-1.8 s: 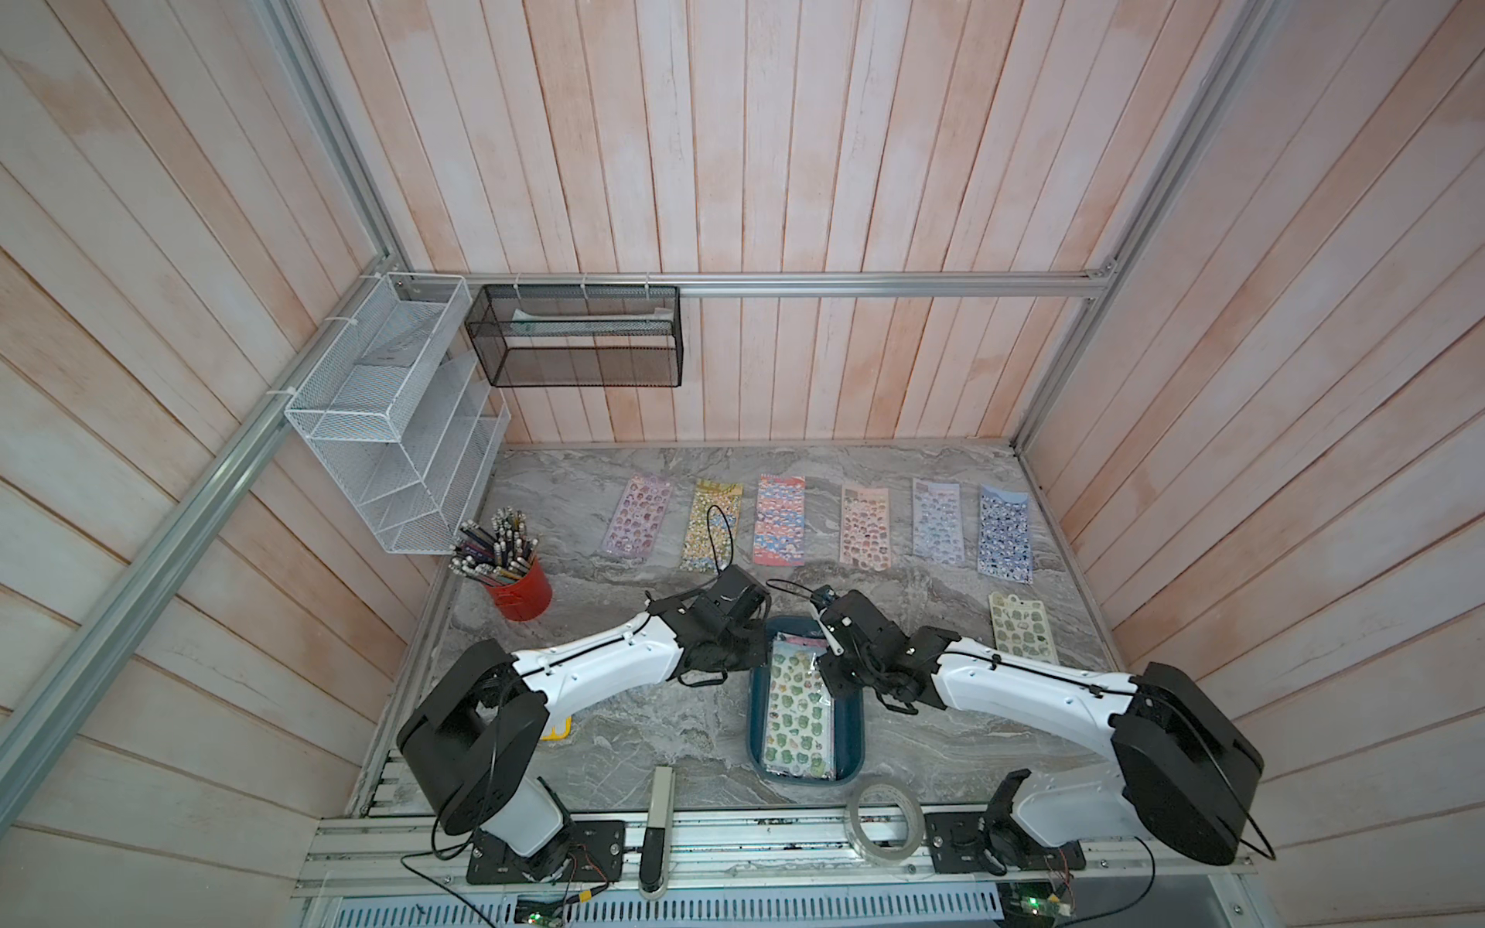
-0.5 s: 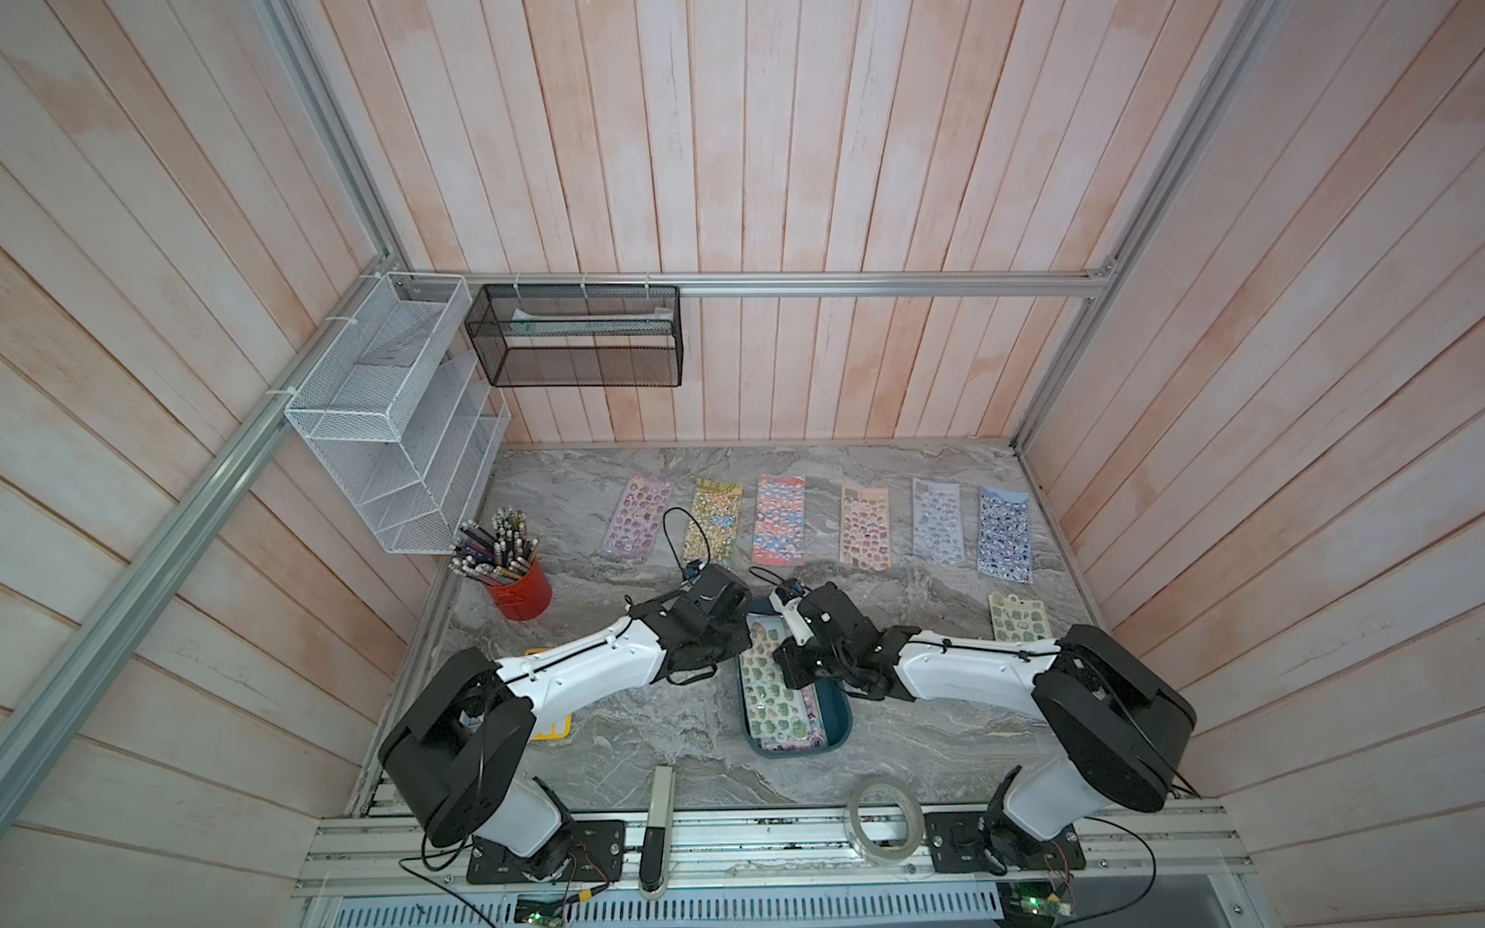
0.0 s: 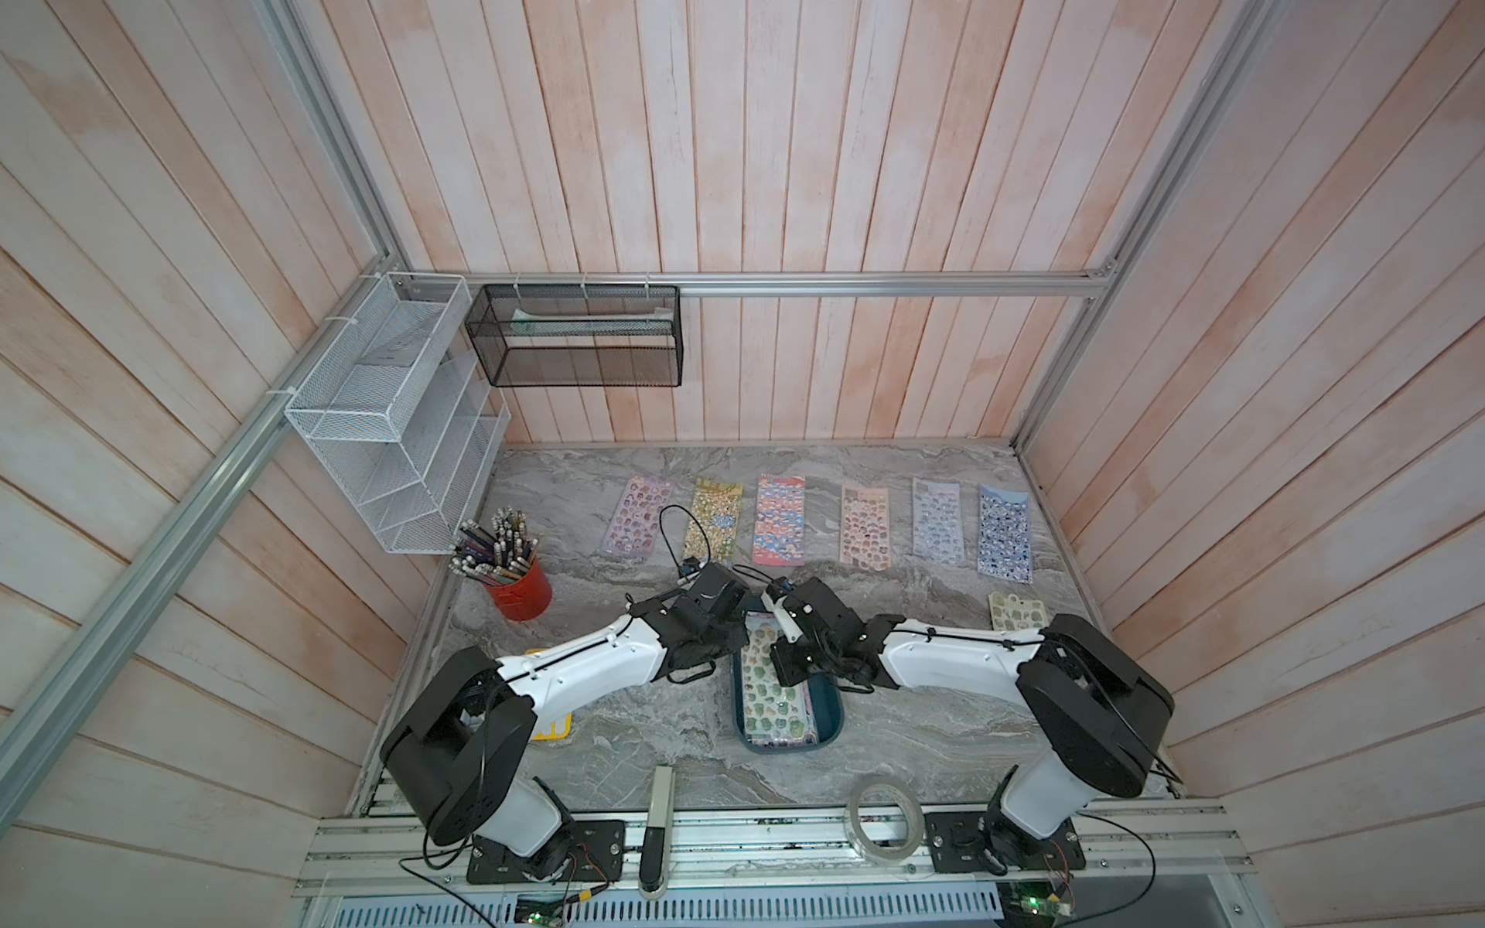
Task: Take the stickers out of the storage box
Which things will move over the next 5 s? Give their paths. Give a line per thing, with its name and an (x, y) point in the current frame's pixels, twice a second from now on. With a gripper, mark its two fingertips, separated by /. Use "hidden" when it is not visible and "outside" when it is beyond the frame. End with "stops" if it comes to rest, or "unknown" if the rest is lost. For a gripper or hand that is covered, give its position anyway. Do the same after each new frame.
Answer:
green sticker sheet: (777, 680) (798, 680) (787, 680) (769, 680) (760, 682) (755, 684) (754, 684) (748, 675) (770, 615) (775, 568) (795, 563)
robot's left gripper: (730, 635)/(732, 634) (741, 639)/(743, 638) (741, 639)/(744, 638) (729, 642)/(749, 634) (715, 637)/(742, 625) (720, 622)/(733, 617) (727, 625)/(730, 624) (734, 609)/(734, 609) (752, 547)/(752, 546) (759, 502)/(759, 502) (783, 498)/(784, 498)
robot's right gripper: (771, 657)/(772, 657) (793, 658)/(793, 658) (782, 675)/(782, 675) (749, 677)/(749, 677) (750, 678)/(750, 678) (743, 685)/(743, 684) (742, 685)/(742, 685) (757, 659)/(757, 659) (812, 574)/(826, 568) (846, 559)/(894, 542) (858, 552)/(891, 531)

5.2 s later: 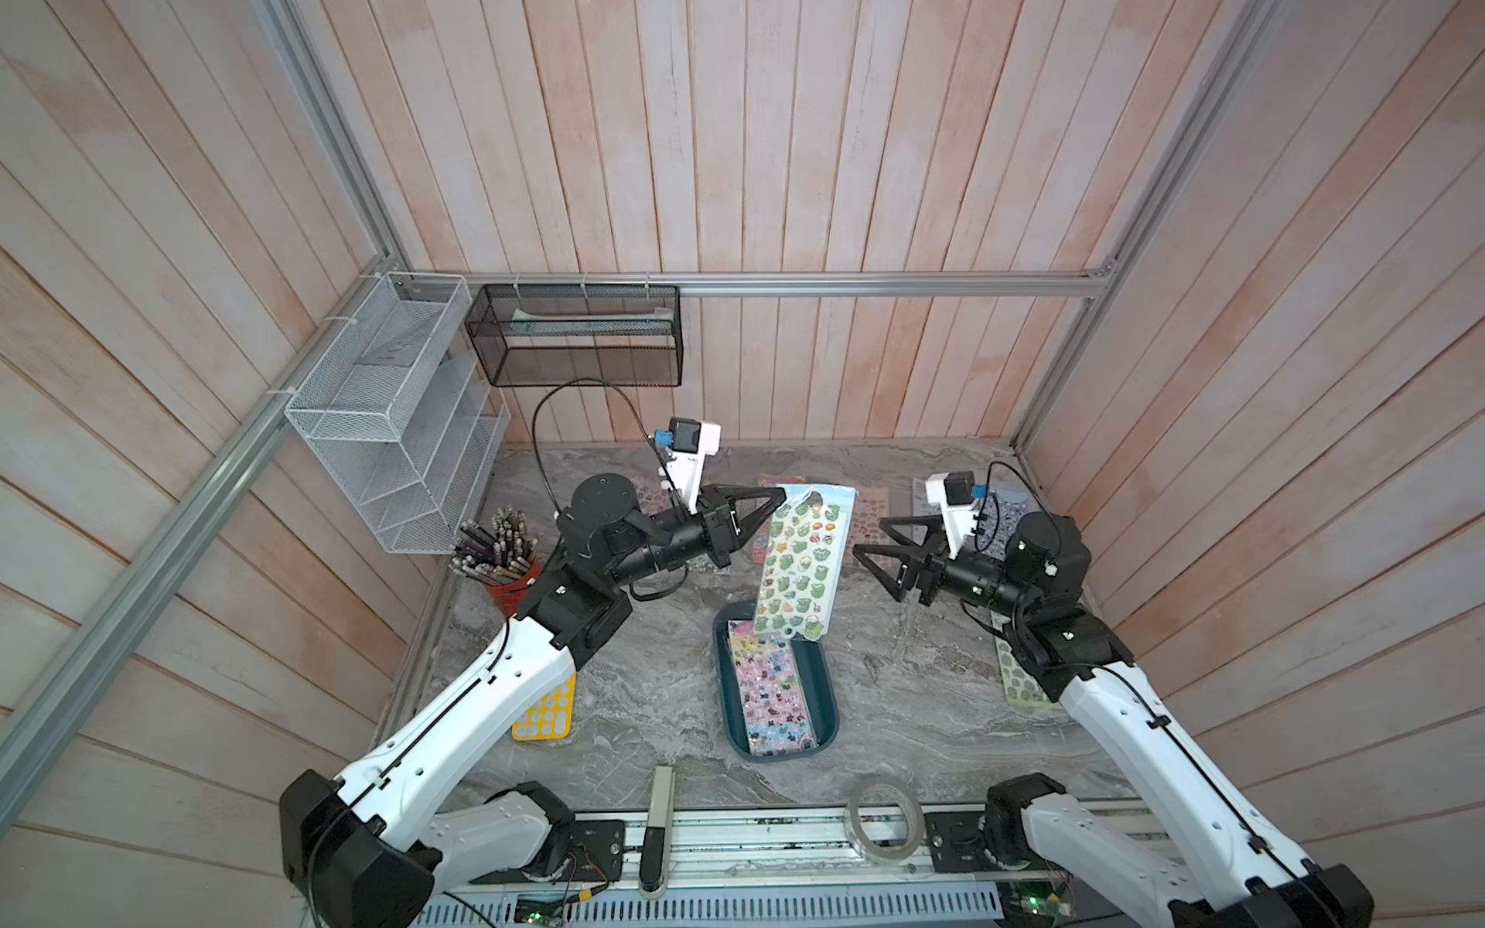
green sticker sheet: (803, 561) (805, 564) (810, 573) (789, 545) (792, 550) (808, 539) (854, 550) (899, 594) (922, 615) (934, 620) (946, 625)
robot's left gripper: (783, 494)/(783, 494) (781, 491)/(781, 492) (782, 491)/(782, 491) (764, 483)/(764, 483) (765, 487)/(765, 488) (742, 487)/(769, 499) (700, 501)/(737, 504) (685, 508)/(727, 509) (683, 521)/(726, 524) stops
robot's right gripper: (856, 547)/(880, 524) (850, 555)/(853, 530) (835, 585)/(831, 553) (846, 590)/(841, 552) (792, 595)/(789, 579) (801, 548)/(802, 548) (858, 570)/(859, 570) (908, 613)/(909, 613) (920, 635)/(921, 635) (935, 643)/(949, 643) (952, 639)/(990, 638)

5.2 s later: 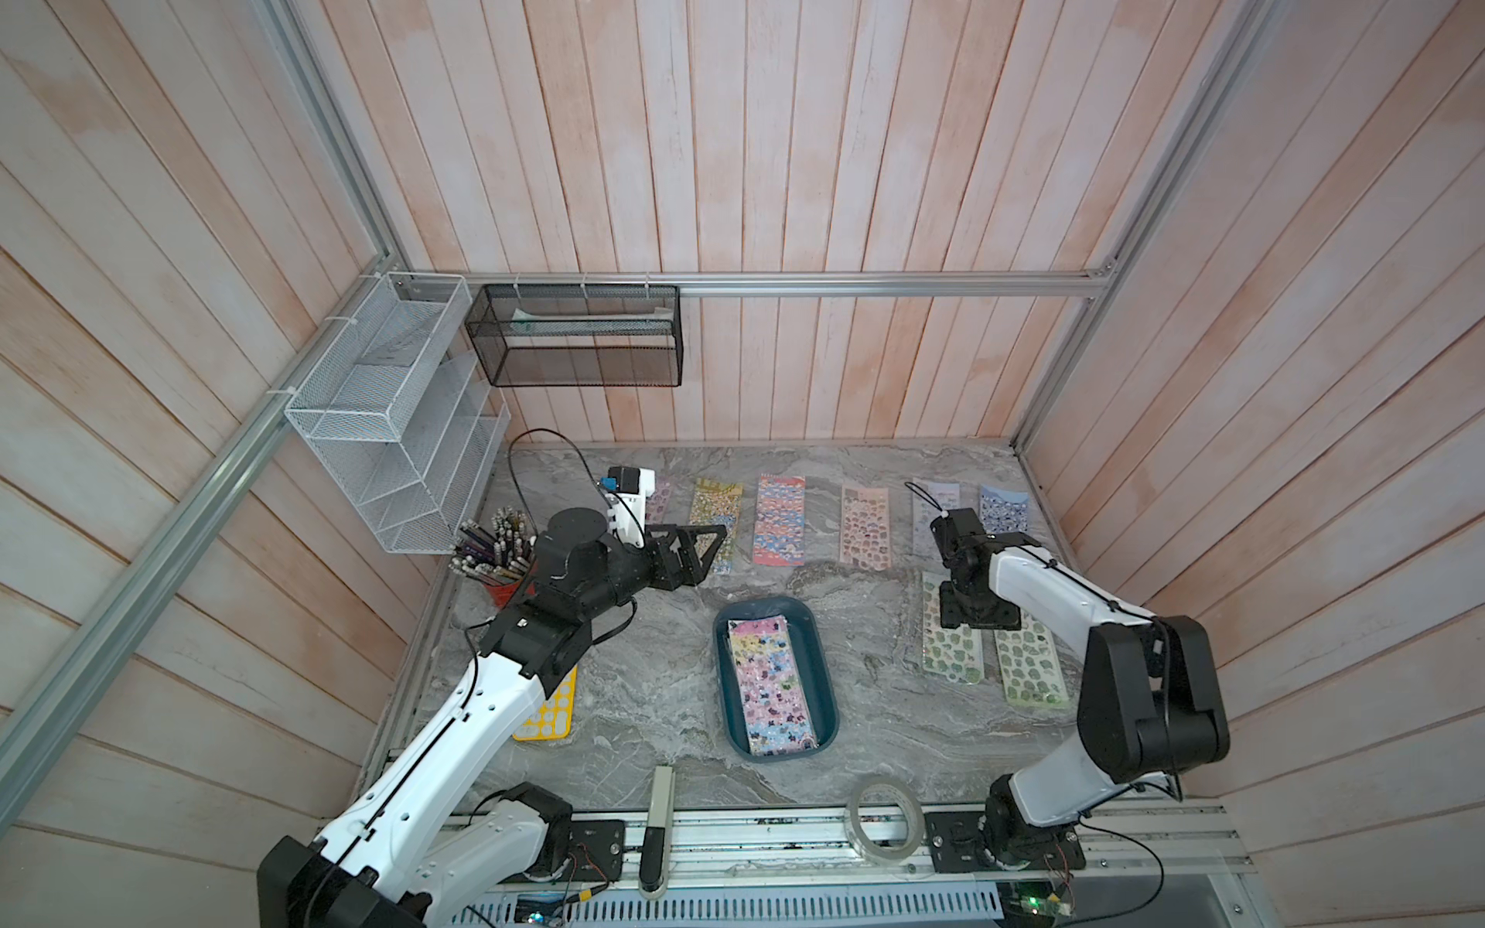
pink multicolored sticker sheet: (770, 684) (770, 684) (770, 684) (770, 686) (770, 689) (770, 692) (772, 695) (775, 696) (769, 694) (761, 662) (757, 619)
robot's left gripper: (679, 528)/(723, 531) (675, 551)/(718, 549) (687, 618)/(728, 613) (713, 659)/(744, 656) (731, 666)/(733, 665) (727, 664)/(749, 659) (714, 612)/(740, 604) (723, 624)/(731, 622) (731, 622)/(731, 622) (747, 571)/(747, 571) (742, 544)/(742, 544)
robot's right gripper: (962, 622)/(1004, 623) (896, 558)/(934, 557) (779, 624)/(806, 609) (777, 636)/(796, 626) (768, 650)/(776, 646) (748, 654)/(754, 652) (749, 664)/(754, 662) (750, 664)/(754, 663) (758, 663)/(762, 661) (768, 612)/(779, 607) (788, 596)/(812, 580)

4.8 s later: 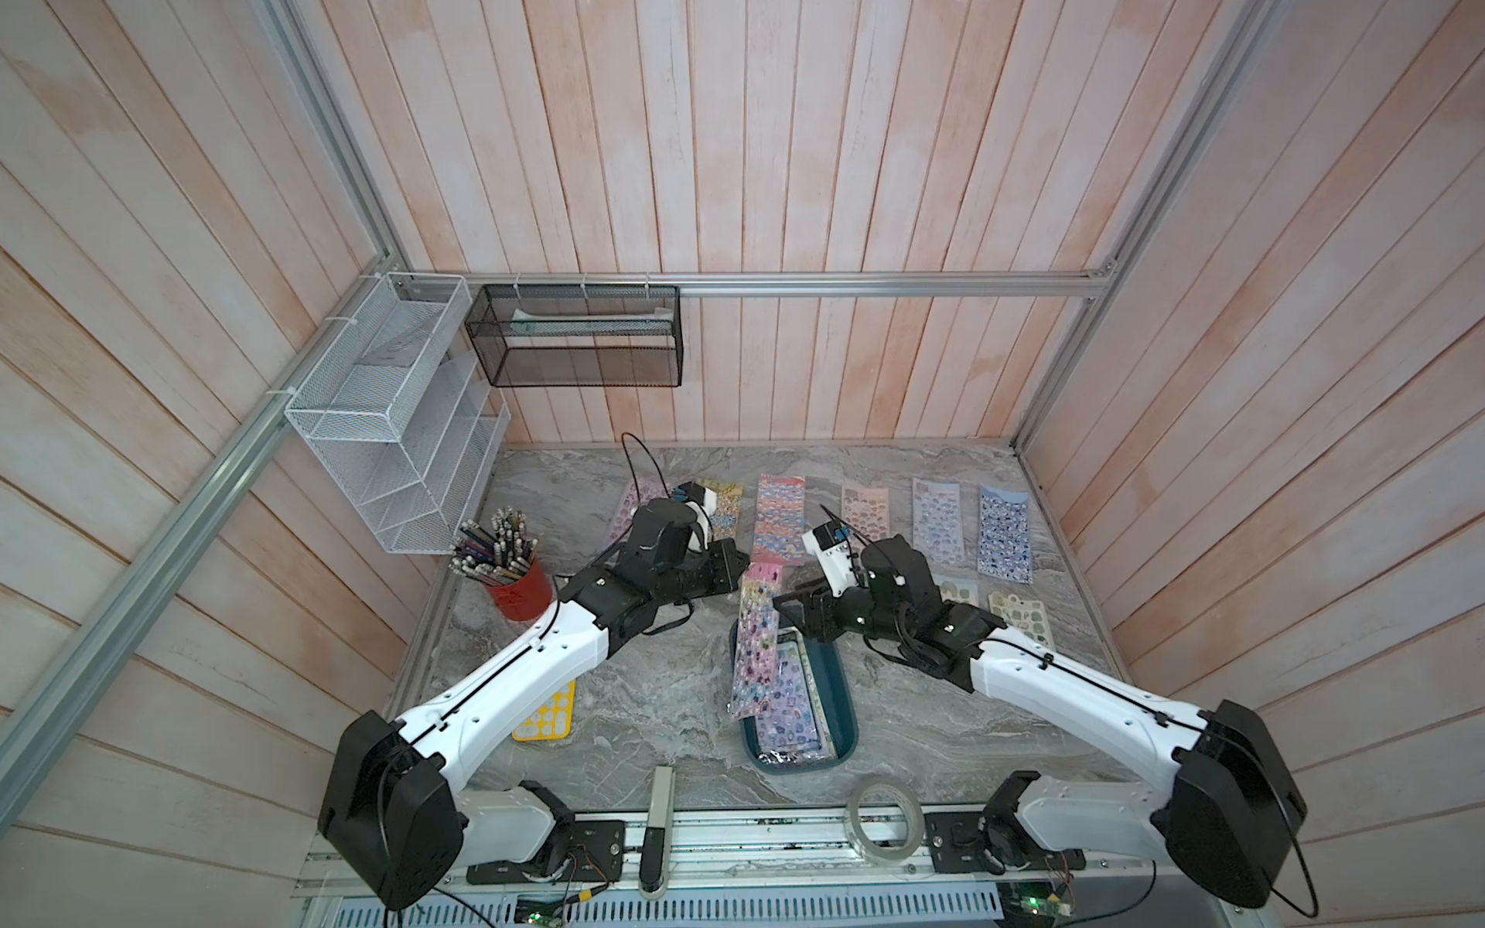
teal storage box: (794, 689) (794, 689) (794, 689) (794, 689) (794, 689) (794, 689) (794, 689) (794, 689) (787, 690) (775, 689) (737, 670)
pink multicolored sticker sheet: (756, 638) (759, 589) (759, 585) (753, 580) (756, 579) (758, 578) (784, 577) (864, 576) (881, 580) (881, 585) (861, 610)
purple sticker sheet: (782, 698) (782, 698) (782, 698) (782, 698) (782, 698) (782, 698) (782, 698) (782, 698) (780, 700) (773, 700) (736, 680)
robot's left gripper: (748, 560)/(748, 560) (745, 518)/(745, 518) (755, 512)/(755, 512) (751, 502)/(752, 502) (747, 498)/(747, 498) (745, 498)/(745, 498) (715, 505)/(744, 496) (718, 613)/(759, 611) (722, 659)/(745, 657) (723, 655)/(726, 655) (678, 641)/(681, 641)
robot's right gripper: (775, 601)/(795, 590) (784, 600)/(802, 581) (758, 588)/(760, 584) (759, 584)/(759, 584) (764, 586)/(764, 586) (767, 584)/(767, 584) (803, 580)/(804, 580) (889, 576)/(889, 576) (897, 586)/(898, 586) (894, 590)/(895, 590) (861, 610)/(862, 610)

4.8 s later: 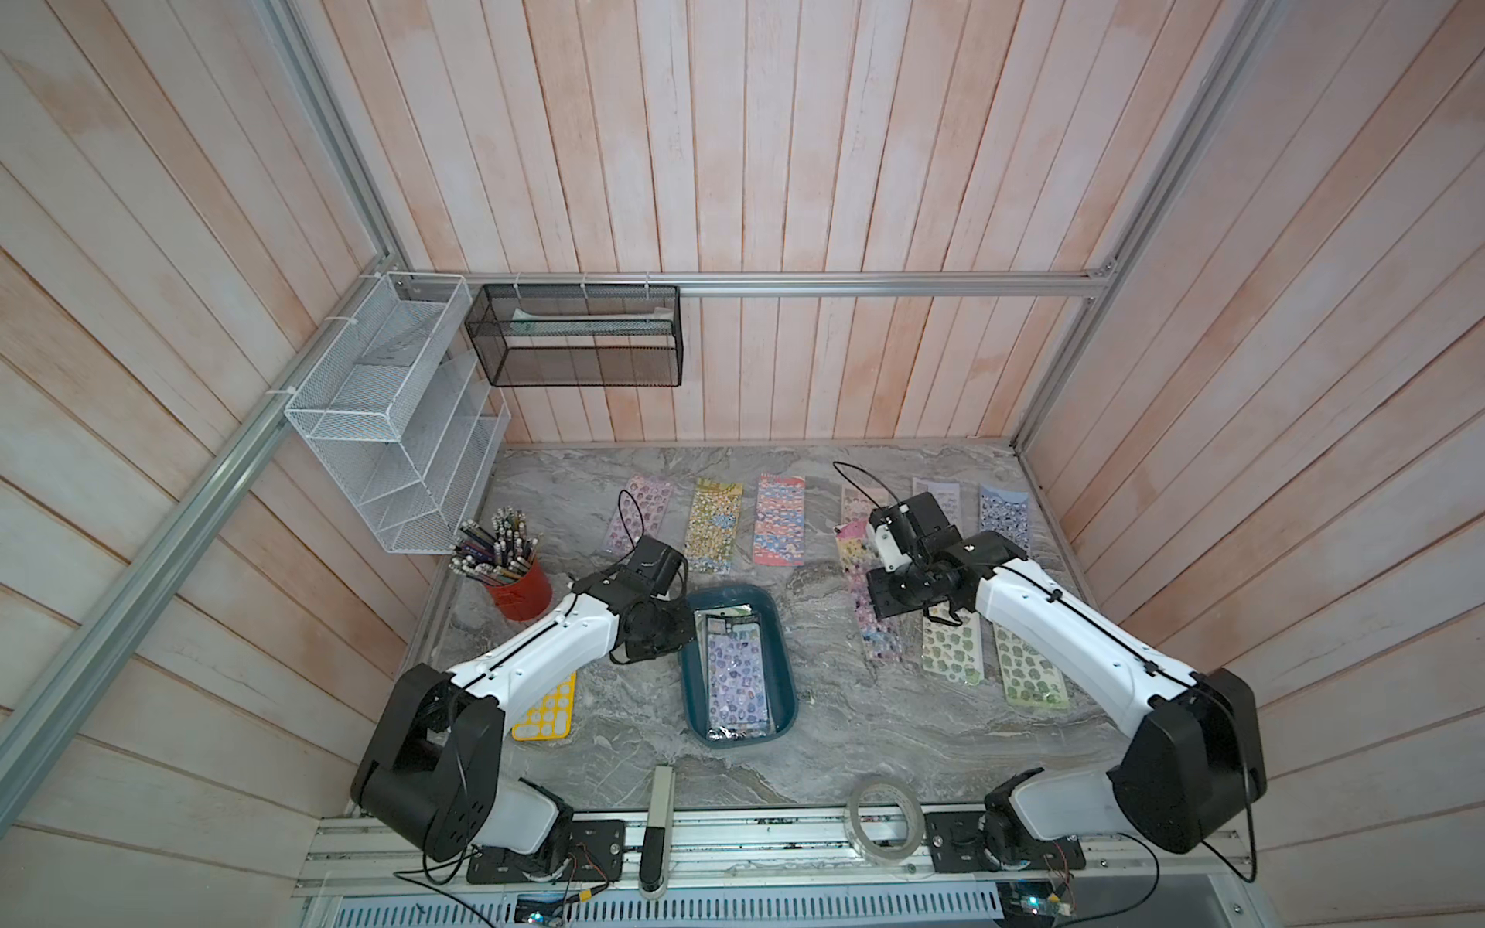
pink multicolored sticker sheet: (870, 592) (847, 638) (859, 651) stops
robot's left gripper: (682, 641)/(685, 640) (682, 651)/(685, 650) (698, 651)/(701, 651) (701, 651)/(705, 650) (699, 650)/(702, 649) (677, 640)/(711, 630) (667, 663)/(701, 650) (689, 667)/(710, 660) (697, 665)/(707, 661) stops
robot's right gripper: (880, 596)/(881, 595) (850, 637)/(850, 637) (875, 652)/(875, 652) (874, 638)/(899, 638) (859, 610)/(884, 607) (798, 597)/(813, 589) (743, 661)/(759, 648) (754, 662)/(770, 651) (741, 669)/(758, 659) (703, 676)/(717, 669) (728, 656)/(743, 648)

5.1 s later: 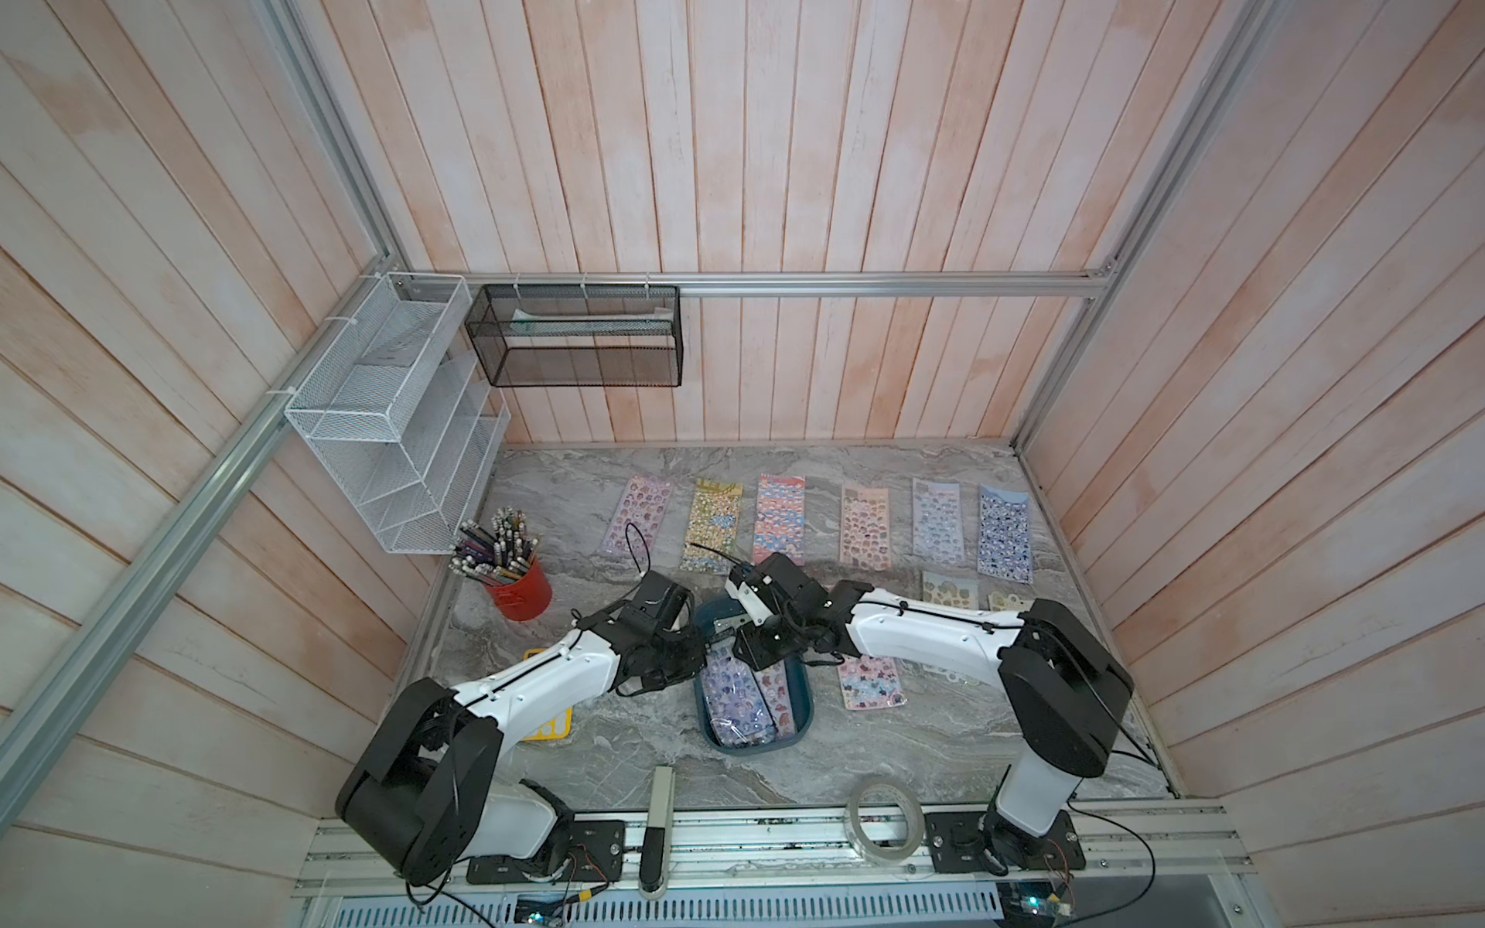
robot's left gripper: (701, 665)/(704, 664) (701, 663)/(704, 662) (693, 665)/(710, 658) (676, 647)/(708, 632) (666, 634)/(702, 618) (665, 628)/(701, 612) (663, 636)/(699, 620) (678, 651)/(712, 637) (690, 655)/(715, 645) (697, 654)/(700, 653) (698, 654)/(701, 653)
robot's right gripper: (735, 653)/(748, 646) (733, 674)/(744, 669) (730, 674)/(731, 674) (724, 668)/(724, 667) (730, 651)/(731, 650) (743, 643)/(743, 643) (740, 672)/(762, 660) (736, 680)/(756, 669) (714, 683)/(728, 675) (720, 682)/(735, 675) (730, 683)/(747, 675)

